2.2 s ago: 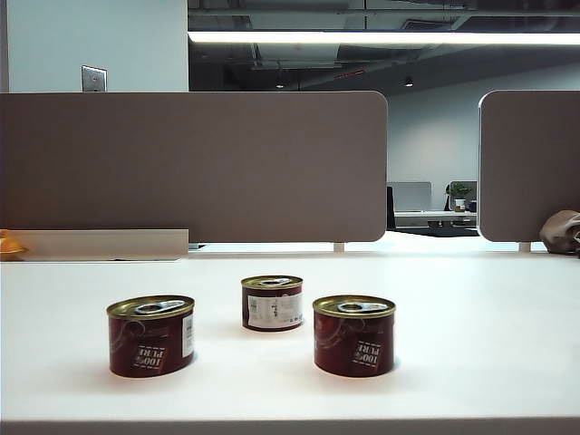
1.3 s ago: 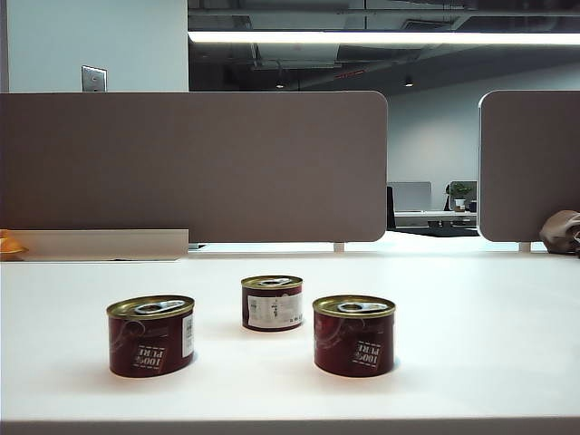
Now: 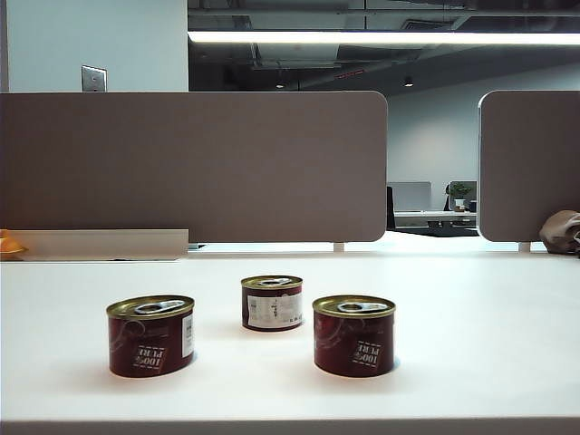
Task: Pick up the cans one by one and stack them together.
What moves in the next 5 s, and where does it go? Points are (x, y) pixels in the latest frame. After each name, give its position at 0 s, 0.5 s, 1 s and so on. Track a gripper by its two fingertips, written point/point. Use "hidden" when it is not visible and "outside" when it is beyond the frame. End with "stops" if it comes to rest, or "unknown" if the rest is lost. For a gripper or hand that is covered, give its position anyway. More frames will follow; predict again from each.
dark red can with gold lid: (354, 335) (354, 335) (354, 335) (354, 335) (354, 335) (354, 335) (354, 332) (354, 315) (295, 222) (270, 244) (272, 262)
robot's right gripper: outside outside outside (392, 150)/(399, 152) (323, 227)/(371, 239) (301, 298)/(359, 300) (330, 346)/(376, 335) (342, 347)/(377, 338) (272, 219)/(307, 223) (247, 260)/(284, 260) (249, 275)/(290, 274)

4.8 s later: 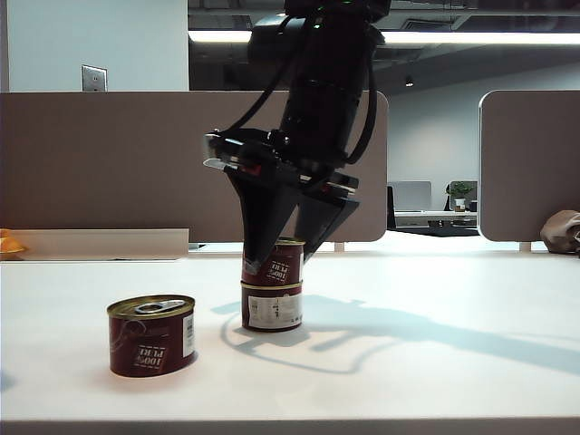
dark red can with gold lid: (151, 335) (151, 335) (151, 335) (151, 335) (151, 335) (151, 335) (151, 335) (148, 331) (154, 320) (189, 221) (218, 186)
robot's left gripper: outside outside outside/(2, 122) (97, 229)/(134, 213) (118, 267)/(172, 256) (127, 310)/(178, 308) (125, 333)/(177, 338) (145, 346)/(188, 351) (162, 334)/(194, 336) (193, 232)/(225, 222) (222, 192)/(254, 180)
robot's right gripper: (252, 274)/(288, 273) (238, 269)/(297, 269) (279, 111)/(284, 113) outside outside outside outside outside outside outside outside

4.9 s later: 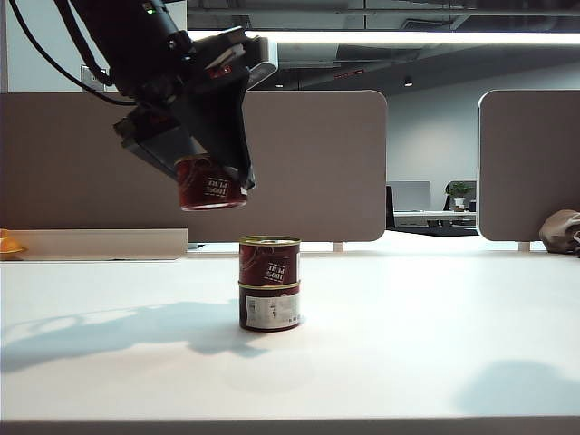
dark red can with gold lid: (270, 262) (270, 262) (270, 262) (270, 262) (269, 261) (261, 262) (256, 262) stops
dark red can with gold lid: (211, 181) (237, 199) (259, 186) (268, 210) (266, 219) (259, 219) (254, 219) stops
dark red can with white label: (270, 304) (270, 304) (270, 304) (270, 304) (270, 304) (263, 304) (256, 304) stops
robot's left gripper: (215, 198)/(247, 186) (239, 223)/(271, 214) (266, 192)/(298, 180) (272, 221)/(305, 212) (267, 230)/(300, 223) (250, 219)/(294, 214) (266, 173)/(273, 171) outside outside outside outside

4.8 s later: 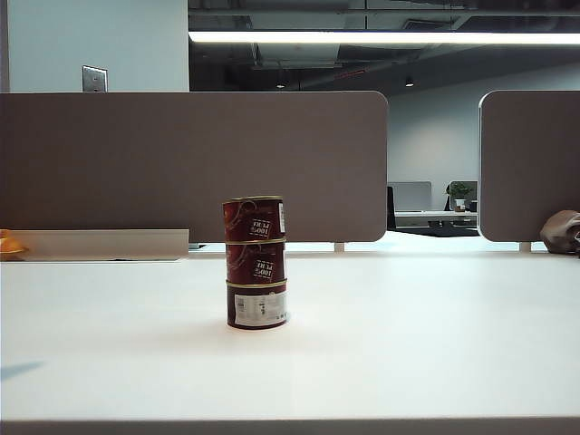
robot's left gripper: outside (57, 67)/(60, 64) (60, 147)/(63, 144) (60, 147)/(63, 144) (49, 150)/(52, 147) outside outside outside outside outside outside
robot's right gripper: outside outside (501, 73)/(502, 74) (503, 79)/(505, 80) (521, 97)/(523, 98) outside outside outside outside outside outside

